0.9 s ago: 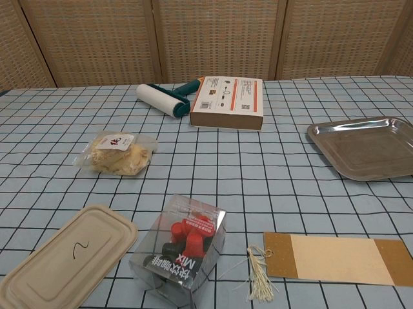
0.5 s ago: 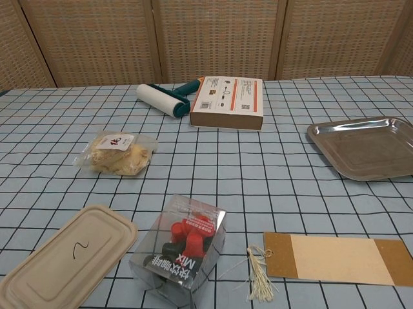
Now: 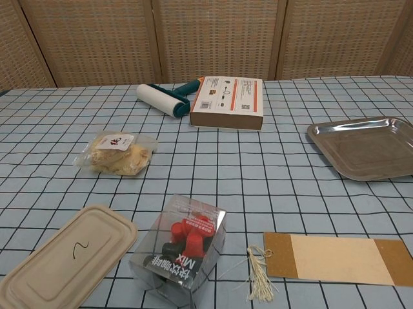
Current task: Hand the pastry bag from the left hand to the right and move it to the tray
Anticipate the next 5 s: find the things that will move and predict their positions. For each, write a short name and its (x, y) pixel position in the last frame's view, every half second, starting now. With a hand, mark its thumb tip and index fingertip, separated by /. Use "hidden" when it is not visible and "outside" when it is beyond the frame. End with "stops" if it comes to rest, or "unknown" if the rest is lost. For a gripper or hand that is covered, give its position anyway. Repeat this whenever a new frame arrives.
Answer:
clear plastic pastry bag: (118, 154) (118, 154) (118, 154) (113, 156) (113, 135) (183, 117) (246, 146) (252, 157) stops
left robot hand: outside (0, 126)/(21, 73) (66, 157)/(96, 106) (103, 169)/(125, 132) (114, 147)/(128, 116) (182, 129)/(195, 96) (232, 132)/(252, 83) (138, 118)/(170, 58) outside outside outside

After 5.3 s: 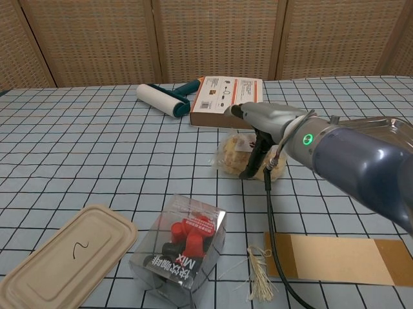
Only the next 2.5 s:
clear plastic pastry bag: (252, 158) (252, 162) (286, 135) (344, 126) (364, 139) (360, 142)
right robot hand: (241, 176)/(225, 115) (251, 181)/(243, 136) (284, 149)/(282, 112) (344, 141)/(343, 106) (364, 149)/(360, 108) (363, 144)/(358, 89)

